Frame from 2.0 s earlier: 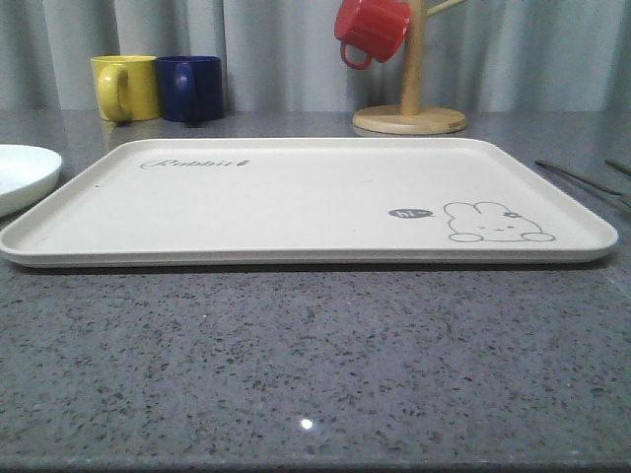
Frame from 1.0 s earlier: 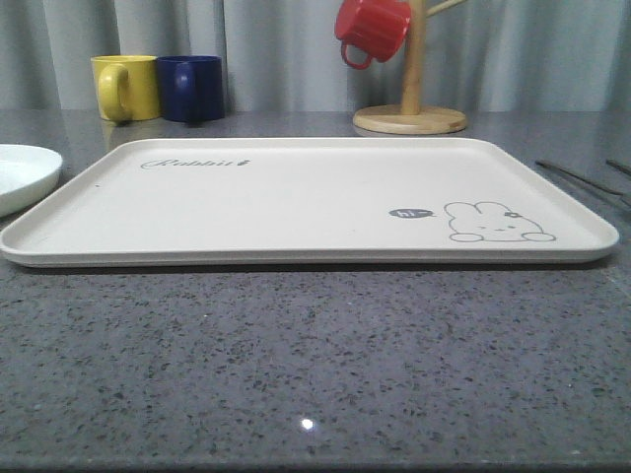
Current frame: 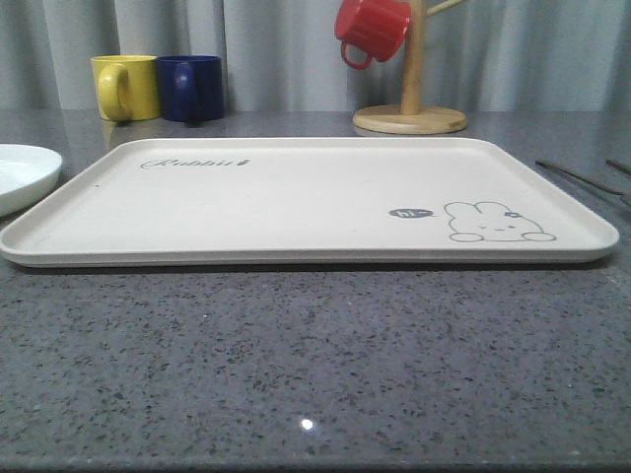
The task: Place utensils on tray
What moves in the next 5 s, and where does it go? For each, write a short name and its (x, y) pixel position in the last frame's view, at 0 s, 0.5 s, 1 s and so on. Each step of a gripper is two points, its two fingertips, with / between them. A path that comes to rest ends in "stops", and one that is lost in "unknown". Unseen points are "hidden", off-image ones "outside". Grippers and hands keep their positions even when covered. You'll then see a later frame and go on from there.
white plate: (24, 177) (24, 177) (24, 177) (24, 177) (22, 177) (29, 169) (71, 132) (113, 95) (155, 103) (197, 177) (199, 185)
robot's left gripper: outside outside outside outside outside outside outside outside (110, 58)/(111, 58) (128, 118)/(129, 117) (123, 117)/(145, 109)

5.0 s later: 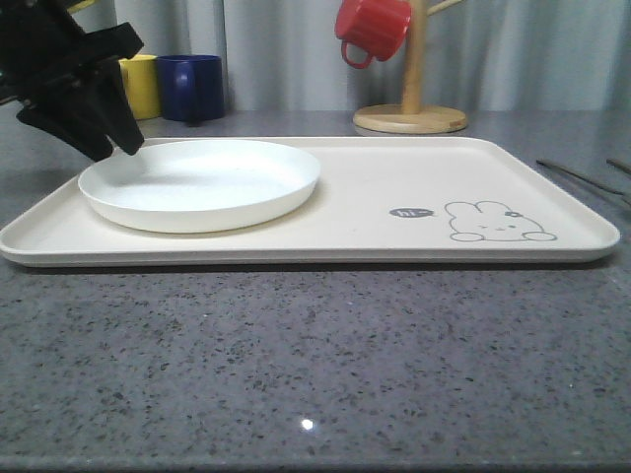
robot's left gripper: (123, 117)/(145, 109) outside outside outside outside outside stops
robot's right gripper: outside outside outside outside outside outside outside outside outside outside (597, 178)/outside

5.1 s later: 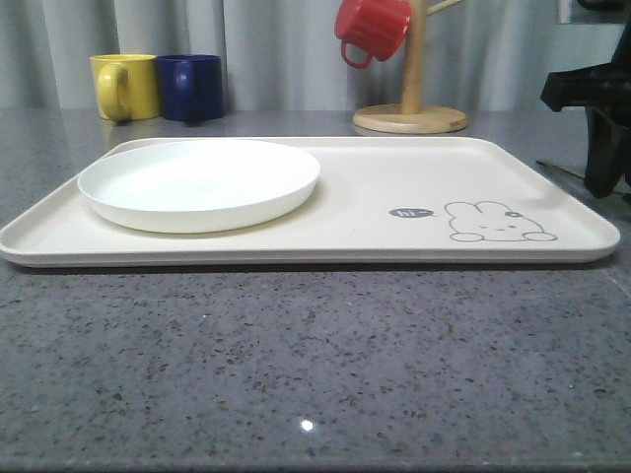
metal fork: (594, 183) (590, 156) (587, 129) (526, 125) (414, 162) (378, 190) (378, 195) stops
robot's right gripper: (595, 183)/outside (590, 195)/(629, 195) (606, 192)/(612, 192) (513, 110)/(519, 110) (390, 150)/(397, 151) (364, 181)/(370, 181) (352, 181)/(382, 182) (361, 123)/(406, 123) (556, 69)/(607, 63) outside outside

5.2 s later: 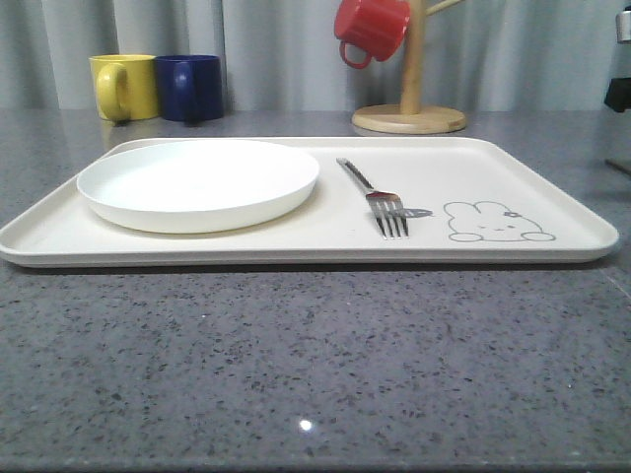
metal chopsticks: (621, 169) (618, 169) (616, 124) (494, 147) (441, 166) (432, 183) (424, 200) stops
robot's right gripper: outside outside outside (449, 114)/(462, 116) (419, 175)/(433, 175) (407, 184)/(443, 186) (421, 146)/(474, 147) outside outside outside outside

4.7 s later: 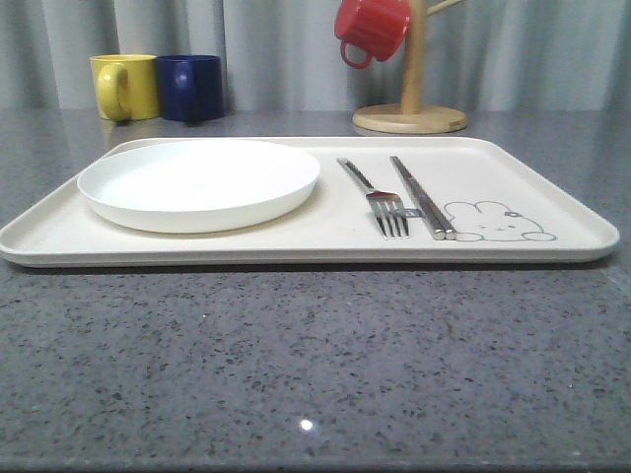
metal spoon: hidden hidden hidden (613, 67) (536, 160) (497, 201) (491, 203) stops
robot's right gripper: outside outside outside outside (480, 144)/(486, 145) (473, 186)/(483, 186) (453, 169)/(497, 172) (560, 34)/(612, 34) outside outside outside

